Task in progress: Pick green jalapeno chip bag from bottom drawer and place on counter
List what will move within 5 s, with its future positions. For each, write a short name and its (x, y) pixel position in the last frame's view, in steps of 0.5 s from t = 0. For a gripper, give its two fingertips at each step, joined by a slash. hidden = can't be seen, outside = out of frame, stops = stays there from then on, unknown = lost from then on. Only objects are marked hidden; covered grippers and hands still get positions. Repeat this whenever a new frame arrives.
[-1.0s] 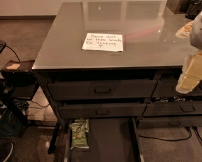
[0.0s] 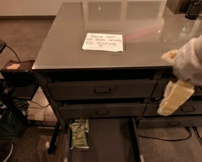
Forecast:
robot gripper: (162, 58)/(161, 114) (143, 81)/(139, 134) (126, 99)/(121, 148) (119, 106)/(115, 152) (115, 109)/(113, 153) (106, 113)/(106, 154) (98, 117)/(97, 153) (97, 117)/(97, 153) (96, 119)/(96, 153) (93, 122)/(92, 154) (90, 126)/(88, 156)

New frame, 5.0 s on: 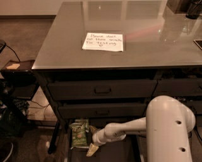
robot gripper: (90, 126)/(88, 156) (90, 127)/(89, 156) (91, 127)/(89, 156) (92, 126)/(88, 154) (91, 125)/(86, 152) (89, 125)/(84, 150) (87, 124)/(82, 149) (86, 125)/(80, 147) (85, 128)/(79, 143) (85, 131)/(80, 142) (88, 133)/(83, 142)

